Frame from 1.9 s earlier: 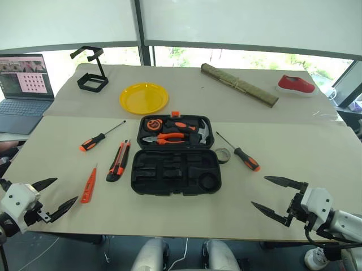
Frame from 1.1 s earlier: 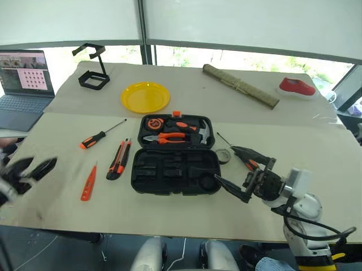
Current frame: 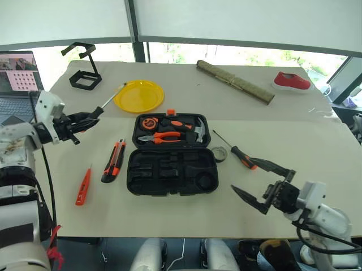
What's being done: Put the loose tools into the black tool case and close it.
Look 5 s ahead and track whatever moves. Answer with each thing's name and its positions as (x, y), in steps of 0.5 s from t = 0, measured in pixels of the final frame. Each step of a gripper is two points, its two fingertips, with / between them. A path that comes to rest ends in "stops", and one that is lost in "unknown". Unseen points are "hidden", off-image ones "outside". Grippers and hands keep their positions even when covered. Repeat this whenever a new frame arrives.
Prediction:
black and orange screwdriver: (97, 113) (139, 143) (157, 155) (159, 155) (160, 154) (160, 154) (159, 155) (159, 155) (159, 155) (159, 155) (151, 156)
black and orange screwdriver: (240, 154) (241, 154) (241, 154) (241, 153) (241, 153) (242, 154) (240, 153) (242, 154) (241, 153) (242, 149) (202, 142)
left gripper: (96, 115)/(100, 119) (139, 142)/(140, 146) (158, 153)/(158, 157) (164, 152)/(161, 156) (164, 150)/(162, 154) (163, 151)/(163, 154) (162, 152)/(162, 156) (109, 151)/(118, 174) (126, 151)/(133, 176) (131, 153)/(139, 180) (118, 159)/(127, 183)
right gripper: (249, 158)/(231, 185) (242, 151)/(226, 176) (237, 150)/(221, 174) (234, 153)/(219, 177) (234, 151)/(219, 175) (234, 150)/(219, 173) (240, 152)/(225, 173) (286, 177)/(264, 191) (260, 154)/(243, 168) (251, 149)/(242, 157) (206, 142)/(207, 151)

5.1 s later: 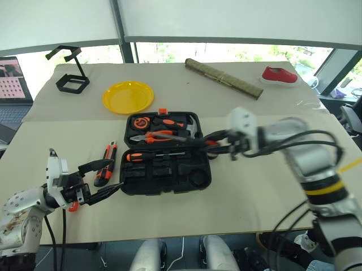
black and orange screwdriver: (192, 141) (184, 158) (184, 161) stops
orange voltage tester pen: (77, 192) (84, 188) (83, 189) (82, 189) (81, 190) (80, 191) (80, 191) (79, 191) (79, 188) (81, 178) (153, 169)
left gripper: (114, 160)/(124, 183) (111, 167)/(122, 190) (112, 166)/(122, 189) (113, 165)/(123, 188) (117, 164)/(126, 186) (94, 167)/(108, 186) (55, 177)/(77, 185) (41, 187)/(66, 187) (65, 190)/(84, 189) (80, 181)/(84, 183) (145, 165)/(144, 173)
right gripper: (195, 139)/(198, 150) (194, 154)/(195, 162) (193, 158)/(194, 165) (180, 149)/(180, 156) (177, 158)/(178, 161) (184, 155)/(182, 163) (200, 149)/(196, 171) (209, 151)/(204, 185) (209, 152)/(204, 189) (213, 153)/(208, 190) (222, 158)/(217, 190)

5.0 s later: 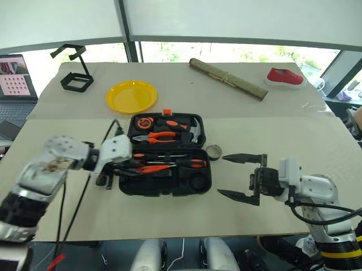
left gripper: (145, 165)/(144, 173) (142, 165)/(142, 172) (140, 165)/(141, 172) (157, 155)/(144, 175) (154, 154)/(153, 164) (155, 163)/(153, 167) (140, 166)/(143, 170) (67, 162)/(89, 170) (48, 181)/(75, 181) (102, 168)/(117, 164) (105, 163)/(119, 162)
right gripper: (222, 158)/(217, 190) (221, 161)/(214, 193) (221, 162)/(214, 194) (217, 162)/(210, 194) (216, 162)/(209, 194) (214, 159)/(208, 189) (215, 158)/(209, 188) (224, 158)/(214, 187) (222, 148)/(210, 181) (221, 153)/(212, 186) (223, 152)/(213, 184)

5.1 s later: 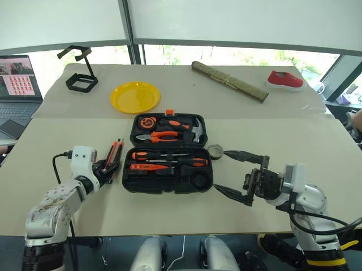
orange and black utility knife: (111, 161) (154, 174) (156, 181) (154, 181) (155, 182) (157, 183) (158, 183) (158, 184) (155, 184) stops
left gripper: (106, 161)/(119, 162) (147, 168)/(151, 184) (152, 173)/(153, 189) (155, 169)/(154, 190) (163, 164)/(161, 190) (160, 170)/(158, 187) (158, 177)/(156, 184) (135, 161)/(138, 173) (119, 145)/(126, 169) (127, 148)/(132, 174) (130, 156)/(134, 185)
right gripper: (223, 152)/(213, 184) (234, 161)/(227, 193) (235, 164)/(227, 196) (235, 165)/(228, 197) (235, 164)/(227, 196) (233, 163)/(225, 195) (231, 163)/(223, 194) (250, 169)/(238, 195) (242, 155)/(236, 179) (218, 147)/(219, 167) (217, 156)/(217, 166)

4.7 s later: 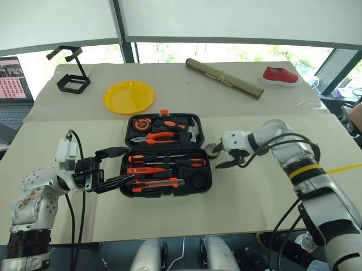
roll of tape: (212, 151) (219, 156) (210, 167) (202, 176) (193, 177) (187, 179) (188, 179) (189, 178) (196, 177) (202, 181) (203, 183)
left gripper: (130, 148)/(135, 175) (131, 162)/(133, 191) (128, 168)/(129, 198) (124, 171)/(125, 202) (119, 164)/(121, 181) (118, 161)/(122, 170) (126, 170)/(131, 193) (129, 177)/(132, 204) (129, 177)/(132, 204) (128, 178)/(131, 205) (111, 163)/(118, 180)
right gripper: (213, 151)/(215, 167) (219, 158)/(218, 166) (208, 168)/(210, 177) (196, 172)/(201, 190) (204, 165)/(206, 181) (206, 166)/(208, 182) (191, 174)/(199, 200) (188, 174)/(194, 194) (196, 180)/(195, 187) (201, 180)/(203, 190) (209, 162)/(211, 176)

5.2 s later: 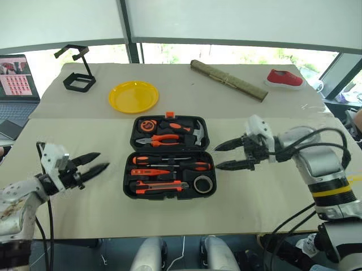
black and orange screwdriver: (155, 160) (157, 164) (159, 168) (162, 172) (161, 172) (162, 169) (163, 165) (164, 164) hidden hidden hidden
black and orange screwdriver: (187, 166) (189, 171) (192, 176) (195, 177) (194, 177) (194, 174) (195, 170) (196, 169) hidden hidden hidden
orange voltage tester pen: (151, 172) (153, 177) (155, 182) (159, 187) (158, 187) (159, 183) (159, 179) (161, 178) hidden hidden hidden
orange and black utility knife: (158, 187) (161, 193) (163, 198) (167, 203) (167, 203) (168, 199) (168, 194) (170, 193) hidden hidden hidden
roll of tape: (203, 184) (206, 190) (210, 195) (215, 196) (214, 196) (214, 192) (214, 187) (216, 186) hidden hidden hidden
black tool case: (170, 159) (172, 163) (175, 167) (178, 171) (178, 171) (178, 166) (178, 160) (180, 158) (180, 168) (178, 174) (176, 175)
left gripper: (101, 153)/(110, 163) (119, 156)/(123, 163) (136, 159)/(136, 163) (129, 163)/(135, 168) (136, 152)/(136, 156) (137, 149)/(137, 153) (136, 144)/(136, 148) (133, 146)/(134, 150) (132, 154)/(134, 157) (133, 157)/(134, 162) (132, 162)/(132, 167)
right gripper: (214, 150)/(215, 167) (213, 154)/(214, 164) (212, 158)/(213, 162) (227, 161)/(224, 168) (211, 144)/(211, 148) (210, 141)/(209, 145) (212, 136)/(212, 140) (221, 138)/(220, 142) (223, 158)/(220, 162) (216, 180)/(214, 184) (209, 188)/(208, 192)

